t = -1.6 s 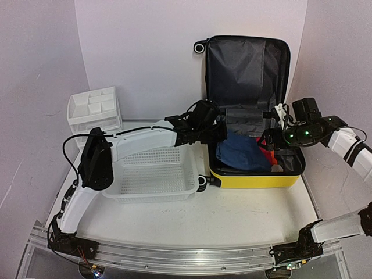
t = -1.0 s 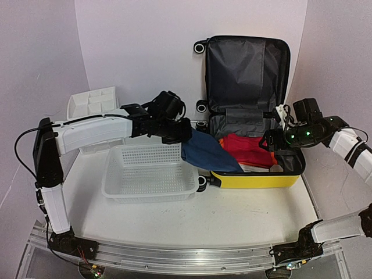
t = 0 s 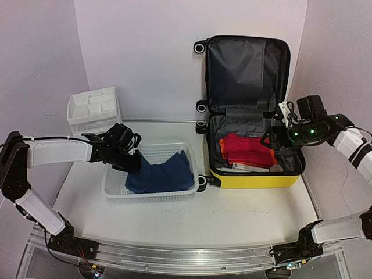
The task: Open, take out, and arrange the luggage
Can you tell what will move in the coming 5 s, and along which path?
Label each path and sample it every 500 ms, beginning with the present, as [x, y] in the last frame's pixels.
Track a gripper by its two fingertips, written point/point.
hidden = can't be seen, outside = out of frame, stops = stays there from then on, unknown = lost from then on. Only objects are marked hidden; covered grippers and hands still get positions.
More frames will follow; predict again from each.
navy blue folded garment: [160, 175] [157, 175] [154, 175] stops
robot's left gripper: [138, 167]/[139, 167] [134, 164]/[135, 164] [111, 154]/[126, 158] [111, 144]/[131, 147] [107, 136]/[127, 135] [124, 146]/[143, 146] [134, 129]/[152, 129] [138, 130]/[156, 131] [137, 129]/[155, 131] stops
robot's right gripper: [261, 141]/[280, 142] [261, 141]/[280, 142] [260, 147]/[279, 147] [256, 152]/[275, 153] [236, 153]/[251, 149] [232, 156]/[239, 146] [230, 158]/[234, 148] [226, 157]/[231, 148] [226, 161]/[231, 152] [227, 161]/[230, 155] [229, 157]/[230, 155]

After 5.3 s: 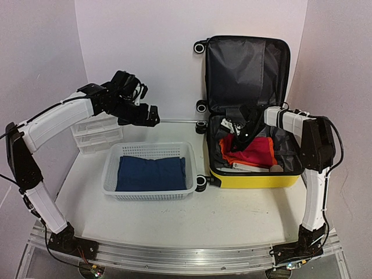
crimson folded garment: [248, 150] [248, 149] [245, 152] [245, 155] [246, 157] [246, 159] [242, 159] [225, 152] [204, 149] [189, 158] [176, 164]
robot's left gripper: [136, 121]/[159, 122] [153, 113]/[168, 98] [205, 153]/[215, 133] [224, 160]/[229, 141] [227, 161]/[231, 145] [226, 161]/[229, 152] [226, 152]/[226, 151] [218, 137]/[218, 136] [187, 138]/[188, 137] [172, 154]/[173, 154] [154, 160]/[155, 160]
robot's right gripper: [232, 151]/[232, 151] [233, 145]/[233, 145] [234, 146]/[234, 146] [235, 148]/[235, 148] [236, 150]/[237, 150] [238, 151]/[238, 151] [236, 154]/[237, 153] [225, 156]/[225, 156] [224, 146]/[239, 140] [226, 142]/[244, 137] [226, 137]/[244, 132]

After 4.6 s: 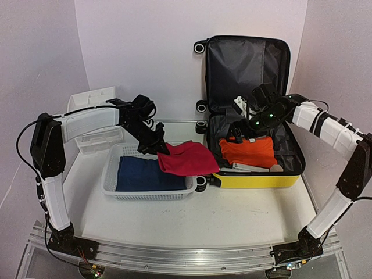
crimson folded garment: [187, 159] [174, 164] [161, 170] [154, 174] stops
robot's left gripper: [168, 155]/[169, 155] [150, 160]/[151, 159] [146, 161]/[147, 161] [122, 161]/[134, 162] [136, 158]/[149, 157] [139, 146]/[154, 144] [140, 146]/[155, 143] [142, 143]/[157, 140] stops
robot's right gripper: [227, 140]/[244, 135] [225, 135]/[243, 129] [222, 134]/[240, 127] [221, 135]/[239, 128] [229, 136]/[249, 132] [235, 148]/[252, 146] [229, 156]/[239, 150] [220, 151]/[235, 147] [221, 150]/[235, 150] [227, 150]/[231, 149] [230, 146]/[231, 147]

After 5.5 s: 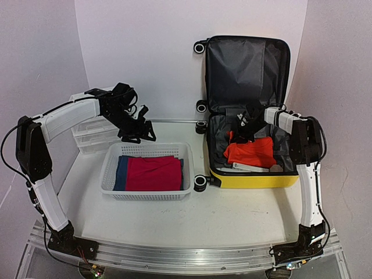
orange T-shirt: [250, 152] [247, 149] [241, 143] [221, 146] [212, 153] [201, 163] [177, 174] [157, 172] [151, 172] stops
robot's left gripper: [141, 142]/[155, 140] [142, 143]/[156, 140] [144, 143]/[158, 141] [144, 143]/[158, 140] [131, 135]/[146, 131] [109, 135]/[125, 133] [100, 143]/[115, 142] [97, 143]/[111, 143] [96, 143]/[110, 142] [99, 151]/[114, 151] [125, 169]/[131, 169]
robot's right gripper: [232, 143]/[232, 143] [232, 134]/[233, 135] [233, 126]/[234, 126] [216, 133]/[216, 134] [197, 141]/[198, 142] [175, 159]/[176, 160] [153, 170]/[153, 171] [133, 164]/[134, 165] [128, 162]/[130, 164] [122, 159]/[141, 167] [157, 163]/[160, 163]

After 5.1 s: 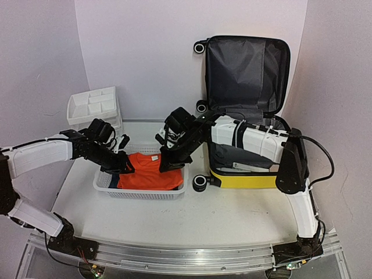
navy blue folded garment: [145, 173] [146, 173] [147, 174] [148, 175] [151, 175] [151, 175] [147, 175] [132, 174] [124, 175] [124, 177] [106, 186]
orange T-shirt: [150, 171] [151, 172] [153, 173] [154, 173] [155, 173] [155, 173] [152, 174] [137, 173] [128, 174] [127, 176] [109, 185]
white perforated basket: [142, 170] [144, 171] [145, 171] [146, 172] [149, 172] [149, 172] [145, 172] [131, 172] [122, 173] [121, 175] [103, 182]
robot's left gripper: [129, 171]/[134, 171] [129, 190]/[133, 190] [130, 169]/[137, 168] [128, 188]/[135, 189] [125, 184]/[134, 185] [90, 158]/[111, 158] [99, 175]/[107, 176] [85, 169]/[89, 170] [69, 166]/[85, 167] [145, 152]/[164, 154] [150, 164]/[155, 164]
robot's right gripper: [161, 171]/[163, 171] [171, 189]/[175, 187] [168, 182]/[177, 179] [176, 183]/[180, 181] [175, 183]/[183, 179] [210, 174]/[231, 159] [222, 179]/[244, 163] [225, 180]/[246, 163] [230, 177]/[251, 160] [230, 176]/[252, 160] [234, 173]/[256, 159]

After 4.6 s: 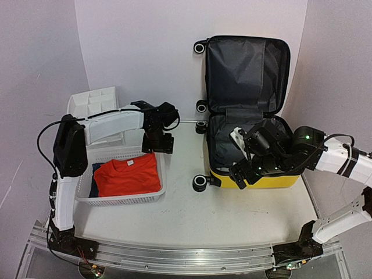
navy blue folded garment: [124, 177] [101, 188] [90, 195] stops
orange T-shirt: [127, 176] [104, 187] [93, 194] stops
white perforated basket: [121, 175] [97, 184] [85, 190] stops
white plastic drawer organizer: [96, 120] [96, 120] [96, 120] [96, 120] [96, 120] [97, 120] [102, 120] [117, 119] [141, 127] [162, 134] [172, 140]
robot's left gripper: [152, 153]/[169, 154] [139, 168]/[143, 168] [121, 175]/[125, 174] [110, 150]/[132, 149] [70, 105]/[90, 100] [62, 112]/[79, 107] [72, 111]/[78, 109] [95, 116]/[98, 115] [114, 120]/[117, 120] [133, 119]/[135, 120] [146, 117]/[147, 118]
robot's right gripper: [230, 175]/[252, 160] [233, 174]/[255, 159] [226, 181]/[248, 166] [225, 181]/[247, 166] [225, 180]/[247, 165] [229, 177]/[252, 163] [227, 178]/[250, 164] [217, 180]/[240, 166] [205, 174]/[228, 164] [205, 155]/[227, 156] [215, 130]/[228, 139]

